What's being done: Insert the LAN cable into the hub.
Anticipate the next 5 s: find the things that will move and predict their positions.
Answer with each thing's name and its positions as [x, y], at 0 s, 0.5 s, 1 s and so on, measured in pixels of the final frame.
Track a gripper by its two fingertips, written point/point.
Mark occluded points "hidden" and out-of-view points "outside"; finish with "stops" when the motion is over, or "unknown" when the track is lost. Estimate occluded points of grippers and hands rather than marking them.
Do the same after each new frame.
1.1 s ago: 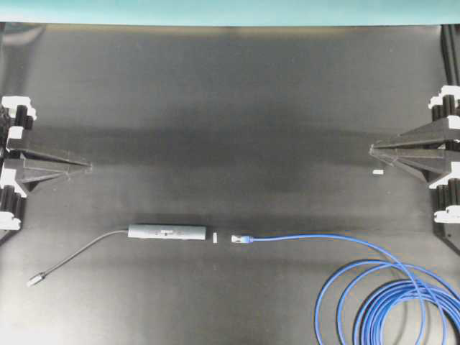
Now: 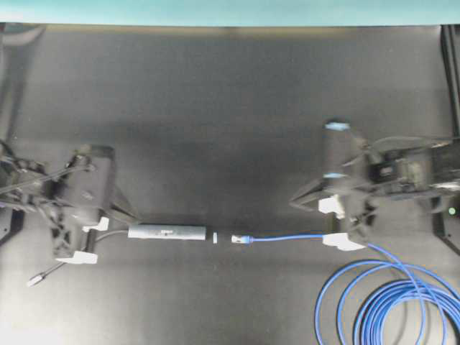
grey USB hub: [167, 232] [167, 232] [167, 232] [167, 232] [169, 233] [170, 234] [170, 234] [172, 234] [175, 229] [179, 226] [182, 226]
blue LAN cable plug: [242, 239] [242, 239] [242, 239] [242, 239] [242, 239] [242, 239] [242, 239] [243, 238] [237, 229] [230, 228] [229, 231]
robot's left gripper: [149, 215]/[148, 220] [168, 212]/[162, 250] [168, 200]/[164, 239] [169, 211]/[165, 248] [169, 220]/[167, 244] [179, 227]/[177, 243] [178, 220]/[177, 237] [180, 221]/[179, 238] [184, 218]/[182, 235] [187, 214]/[185, 232] [192, 213]/[190, 231]
robot's right gripper: [288, 202]/[288, 195] [272, 210]/[272, 199] [269, 230]/[271, 195] [267, 241]/[270, 206] [267, 241]/[270, 206] [271, 243]/[273, 208] [254, 252]/[254, 219] [243, 249]/[244, 224] [241, 236]/[242, 225] [227, 235]/[228, 224] [227, 238]/[228, 227]

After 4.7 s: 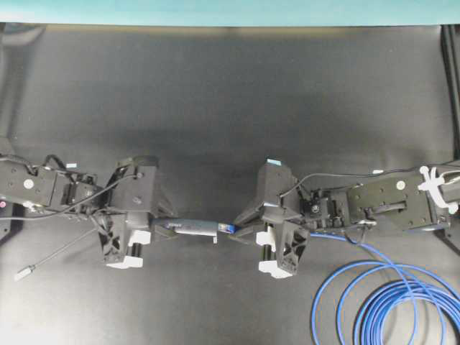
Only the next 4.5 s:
grey USB hub: [178, 226] [184, 226] [187, 226] [182, 224] [184, 223] [188, 224] [188, 225] [185, 225] [181, 226] [178, 228]
robot's left gripper: [186, 214]/[184, 233] [198, 215]/[194, 233] [201, 213]/[198, 232] [185, 208]/[183, 227] [200, 211]/[197, 229] [204, 212]/[201, 231] [205, 213]/[202, 232] [197, 213]/[195, 231] [194, 216]/[192, 233] [191, 206]/[187, 242]
robot's right gripper: [226, 236]/[227, 225] [228, 240]/[229, 229] [227, 239]/[227, 228] [219, 235]/[220, 223] [227, 238]/[227, 227] [224, 239]/[225, 227] [225, 239]/[226, 228] [237, 255]/[238, 212] [263, 249]/[263, 203] [294, 234]/[293, 188]

